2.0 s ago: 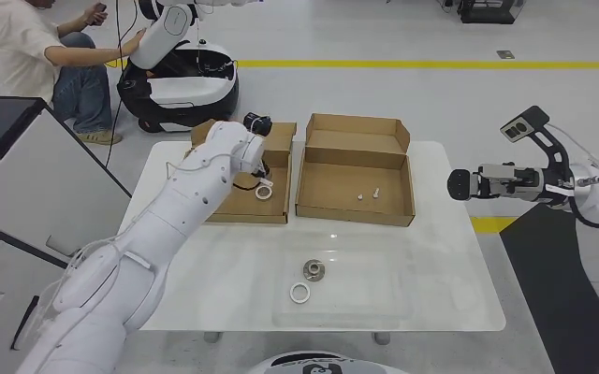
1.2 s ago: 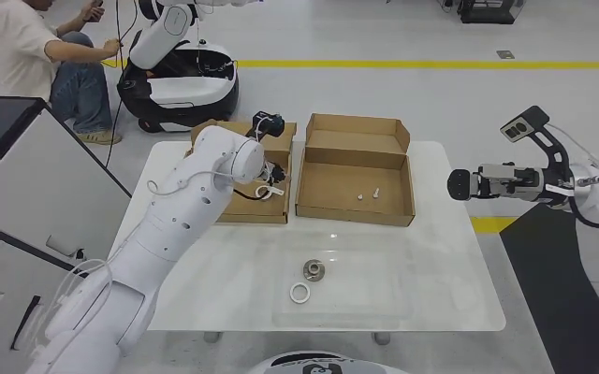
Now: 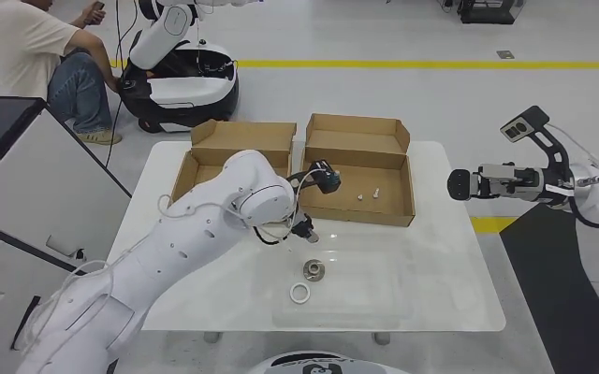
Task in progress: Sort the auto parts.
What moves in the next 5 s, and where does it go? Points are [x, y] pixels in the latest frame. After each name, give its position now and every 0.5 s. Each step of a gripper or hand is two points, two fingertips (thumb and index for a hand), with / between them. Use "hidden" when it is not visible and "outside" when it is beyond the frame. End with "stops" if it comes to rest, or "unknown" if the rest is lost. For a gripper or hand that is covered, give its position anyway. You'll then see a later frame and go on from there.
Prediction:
hand on the right: [120, 81]/[123, 90] [120, 81]/[123, 90] [120, 81]/[123, 90] [117, 91]/[117, 100] [115, 75]/[113, 80] [118, 75]/[120, 80] [121, 76]/[126, 79] [124, 77]/[133, 79] [114, 50]/[123, 50] [99, 13]/[106, 10] [99, 16]/[107, 15]
robot's left gripper: [287, 195]/[316, 243] [296, 202]/[321, 254] [322, 228]/[335, 289] [329, 243]/[338, 305] [325, 248]/[335, 308] [317, 251]/[326, 299] [314, 255]/[321, 284] [310, 255]/[317, 282] [311, 257]/[317, 281] [313, 267]/[315, 274] [317, 266]/[319, 273]

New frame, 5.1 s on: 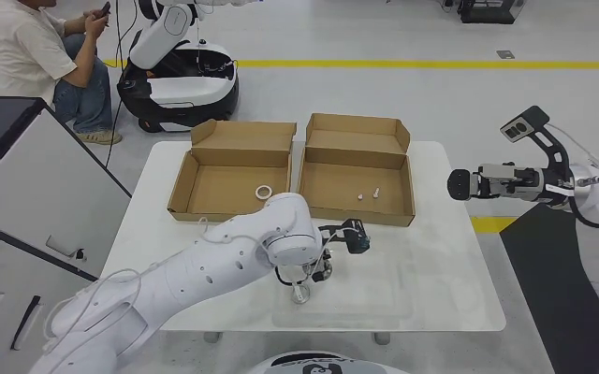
metal flange hub: [322, 269] [330, 269] [335, 249] [309, 232] [297, 229] [274, 222] [238, 208] [222, 189] [220, 165] [212, 162] [203, 165]
robot's left gripper: [320, 264]/[322, 271] [329, 264]/[330, 272] [335, 244]/[337, 251] [307, 227]/[309, 233] [290, 222]/[288, 229] [274, 205]/[270, 211] [226, 196]/[215, 202] [227, 184]/[215, 189] [238, 160]/[225, 164] [185, 149]/[167, 151] [210, 162]/[194, 164]

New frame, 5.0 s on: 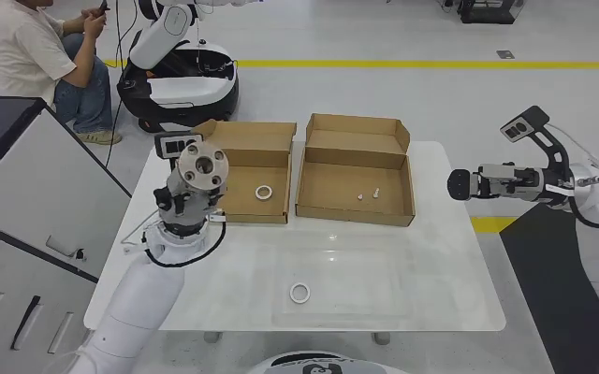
metal flange hub: [203, 165] [218, 180] [183, 178] [209, 184] [203, 188] [210, 186] [238, 182] [270, 165] [285, 147] [288, 151] [281, 155]
robot's left gripper: [210, 162]/[194, 164] [225, 175]/[210, 178] [193, 174]/[176, 176] [227, 182]/[213, 185] [203, 181]/[186, 183] [201, 183]/[185, 186] [214, 179]/[199, 181] [275, 161]/[267, 162] [288, 137]/[285, 137] [286, 152]/[288, 152] [282, 150]/[285, 150]

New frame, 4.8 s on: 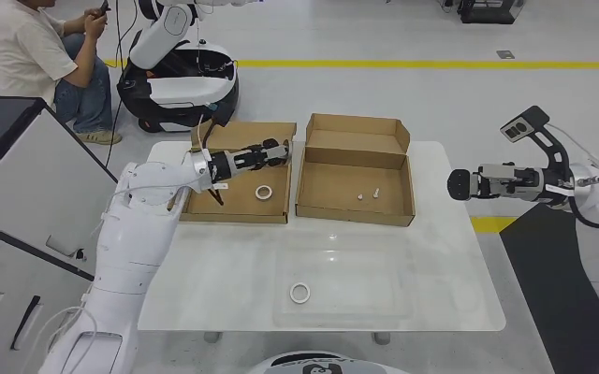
metal flange hub: [285, 152] [274, 158] [257, 169] hidden hidden hidden [240, 189] [240, 189] [240, 189] hidden hidden
hand on the right: [99, 17]/[107, 15] [98, 16]/[106, 14] [98, 16]/[105, 13] [99, 17]/[107, 15] [99, 16]/[107, 14] [98, 16]/[106, 13] [98, 16]/[106, 13] [102, 20]/[110, 18] [101, 19]/[110, 17] [105, 35]/[109, 39] [118, 68]/[121, 76]
robot's left gripper: [282, 150]/[285, 150] [270, 157]/[274, 157] [251, 177]/[257, 178] [240, 173]/[246, 174] [238, 181]/[244, 183] [233, 184]/[245, 187] [215, 171]/[261, 181] [235, 168]/[280, 192] [234, 168]/[280, 192] [256, 174]/[291, 217] [287, 190]/[304, 247]

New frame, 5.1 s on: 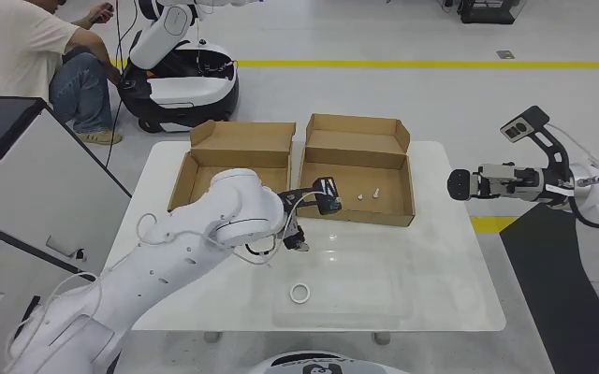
hand on the right: [121, 76]/[124, 84] [120, 75]/[122, 84] [119, 77]/[122, 85] [119, 78]/[122, 86] [119, 77]/[122, 85] [119, 76]/[122, 84] [119, 76]/[122, 84] [115, 65]/[119, 72] [110, 48]/[115, 51] [104, 30]/[111, 30] [102, 23]/[109, 22]
robot's left gripper: [291, 194]/[305, 253] [301, 203]/[311, 264] [317, 236]/[312, 300] [320, 245]/[313, 308] [315, 250]/[308, 309] [310, 262]/[305, 300] [306, 271]/[304, 297] [310, 278]/[308, 299] [309, 278]/[307, 298] [310, 282]/[308, 295] [312, 282]/[311, 283]

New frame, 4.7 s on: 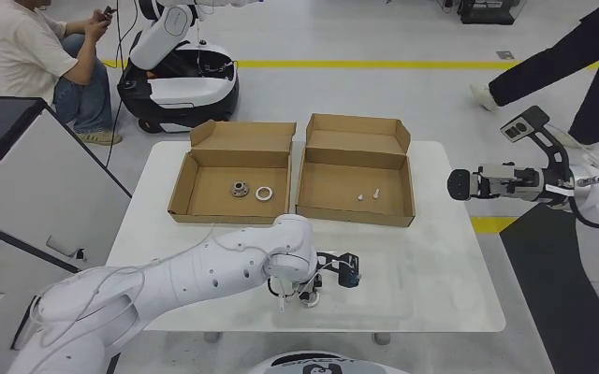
white ring: [309, 297] [310, 287] [314, 273] [320, 249] [299, 258] [278, 255] [276, 238] [258, 208] [209, 194] [196, 197] [215, 209]
robot's left gripper: [310, 288]/[309, 289] [315, 275]/[315, 276] [314, 269]/[314, 270] [322, 236]/[322, 237] [306, 247]/[306, 248] [287, 241]/[287, 242] [292, 232]/[291, 233] [267, 182]/[267, 183] [230, 175]/[228, 176] [216, 180]/[215, 181] [234, 193]/[233, 194]

